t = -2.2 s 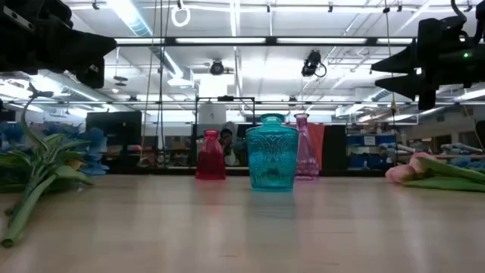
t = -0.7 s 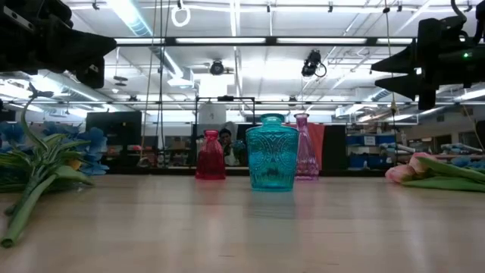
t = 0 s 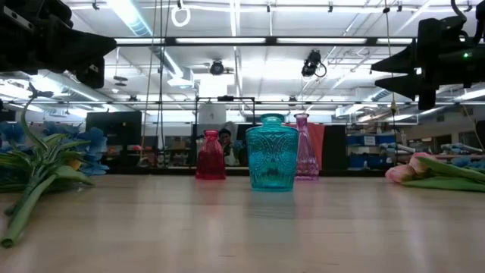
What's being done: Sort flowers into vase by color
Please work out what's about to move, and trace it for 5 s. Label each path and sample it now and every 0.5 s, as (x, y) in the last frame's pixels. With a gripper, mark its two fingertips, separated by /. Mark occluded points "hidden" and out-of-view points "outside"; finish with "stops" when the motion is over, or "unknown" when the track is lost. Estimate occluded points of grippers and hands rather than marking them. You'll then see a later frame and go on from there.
yellow tulip: hidden hidden hidden hidden hidden hidden hidden hidden (433, 168) (411, 174) (383, 182)
bunch of pink tulips: (437, 173) (437, 173) (437, 173) (437, 173) (437, 173) (437, 173) (437, 173) (437, 173) (430, 173) stops
robot's left gripper: (113, 44)/(113, 44) (113, 44)/(113, 44) (113, 40)/(113, 39) (113, 30)/(113, 29) (114, 12)/(114, 11) (117, 14)/(117, 13) (118, 15)/(115, 11) (118, 17)/(116, 14) (118, 18)/(116, 14) (118, 18)/(116, 14) (120, 26)/(117, 22)
robot's right gripper: (371, 68)/(375, 83) (371, 68)/(375, 83) (371, 68)/(375, 83) (373, 59)/(376, 76) (363, 51)/(362, 69) (353, 92)/(359, 107) (477, 131)/outside outside outside (445, 115)/(446, 115) (397, 74)/(397, 74)

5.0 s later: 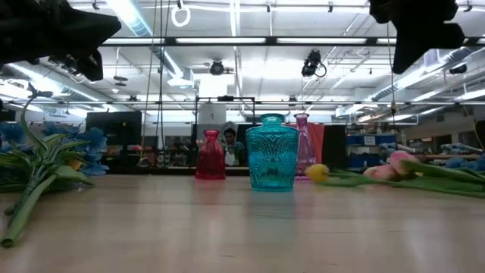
yellow tulip: (383, 182) (371, 182) (373, 183) (373, 183) (343, 134) (314, 85) (287, 48) (273, 58) (259, 68) (247, 76) (247, 76)
robot's left gripper: (120, 26)/(117, 22) (120, 30)/(118, 27) (120, 30)/(118, 27) (120, 32)/(118, 28) (120, 31)/(118, 27) (113, 34)/(110, 30) (148, 63)/(145, 56) (173, 82)/(166, 64) (175, 86)/(167, 65) (174, 85)/(165, 64) (175, 82)/(165, 61)
robot's right gripper: (397, 74)/(397, 74) (382, 144)/(390, 146) (375, 177)/(383, 176) (375, 199)/(382, 196) (386, 185)/(387, 185) (330, 81)/(330, 81) (259, 4)/(259, 4) (234, 27)/(234, 27) (240, 47)/(243, 50) (314, 59)/(317, 69) (483, 149)/outside

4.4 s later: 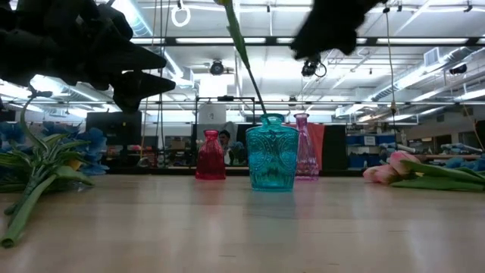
yellow tulip: hidden hidden hidden hidden (379, 108) (301, 50) (279, 61) (259, 68) (244, 67) (240, 70) (239, 71)
bunch of pink tulips: (426, 172) (426, 172) (426, 172) (421, 172) (415, 172) stops
robot's left gripper: (174, 85)/(165, 64) (174, 83)/(165, 62) (175, 79)/(165, 57) (175, 80)/(165, 59) (175, 80)/(165, 59) (175, 87)/(165, 65) (175, 86)/(165, 65) (175, 86)/(165, 65) (175, 85)/(165, 64) (172, 86)/(161, 64) (168, 102)/(156, 86)
robot's right gripper: (295, 49)/(299, 59) (477, 139)/outside outside outside (385, 95)/(386, 95) (284, 6)/(285, 7) (266, 11)/(267, 12) (254, 33)/(255, 34) (255, 45)/(264, 52) (273, 20)/(284, 35) (305, 28)/(315, 40)

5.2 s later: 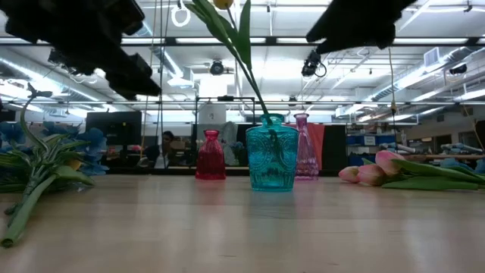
yellow tulip: (247, 76) (247, 76) (247, 76) (247, 76) (247, 76) (247, 76) (247, 76) (247, 76) (247, 76) (251, 76) (257, 77)
yellow tulip: (239, 71) (239, 71) (239, 71) (239, 71) (239, 71) (239, 71) (239, 71) (239, 71) (239, 71) (243, 77) (246, 81)
blue flower sprig: (52, 155) (52, 155) (52, 155) (52, 155) (52, 155) (52, 155) (44, 161) (47, 112) (80, 89) (132, 96) (173, 107)
yellow tulip: (44, 186) (44, 186) (44, 186) (44, 186) (44, 186) (44, 186) (79, 183) (89, 176) stops
blue flower sprig: (21, 173) (21, 173) (21, 173) (21, 173) (21, 173) (21, 173) (29, 178) (36, 178) stops
robot's left gripper: (155, 92)/(133, 73) (119, 100)/(83, 86) (101, 89)/(48, 68) (102, 116)/(44, 106) (107, 123)/(53, 114) (78, 166)/(26, 170) (70, 174)/(61, 176) (94, 110)/(87, 111) (128, 92)/(125, 93) (177, 91)/(176, 93) (205, 100)/(204, 101)
robot's right gripper: (309, 40)/(319, 52) (322, 77)/(329, 86) (320, 79)/(325, 86) (316, 71)/(321, 80) (313, 72)/(319, 81) (313, 73)/(319, 81) (313, 73)/(319, 81) (310, 69)/(316, 78) (303, 75)/(310, 83) (281, 83)/(287, 89) (273, 70)/(277, 77)

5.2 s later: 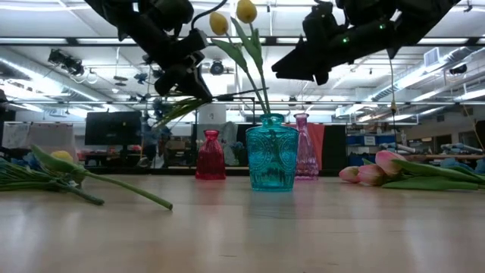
blue flower sprig: (186, 112) (194, 101) (194, 100) (193, 100) (197, 96) (203, 90) (210, 84) (204, 56) (202, 26) (202, 20) (199, 19)
robot's left gripper: (212, 98)/(211, 99) (223, 86)/(223, 87) (225, 84)/(224, 84) (225, 84)/(224, 85) (225, 83)/(225, 84) (224, 84)/(224, 85) (208, 57)/(207, 57) (195, 47)/(194, 41) (202, 45)/(203, 39) (215, 56)/(216, 51) (222, 55)/(224, 49)
robot's right gripper: (272, 67)/(276, 73) (271, 60)/(275, 64) (272, 56)/(272, 57) (270, 56)/(273, 57) (270, 58)/(272, 58) (271, 59)/(272, 59) (276, 61)/(276, 61) (273, 23)/(274, 24) (274, 13)/(275, 14) (274, 11)/(274, 11) (269, 15)/(269, 16)

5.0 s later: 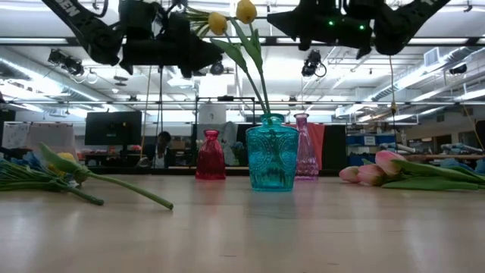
blue flower sprig: (199, 19) (208, 8) hidden hidden hidden (250, 3) (234, 13) (233, 18) (232, 20) (244, 19) (260, 21)
robot's left gripper: (222, 55)/(224, 49) (222, 35)/(222, 27) (221, 11)/(220, 1) outside outside outside (234, 11)/(234, 9) (240, 20)/(240, 19) (241, 25)/(241, 23) (237, 38)/(236, 31) (209, 41)/(211, 36)
robot's right gripper: (269, 15)/(269, 16) (268, 3)/(269, 3) outside outside outside (262, 15)/(267, 19) (268, 31)/(275, 40) (240, 37)/(245, 39) (239, 38)/(240, 39) (252, 29)/(253, 29) (273, 41)/(274, 42)

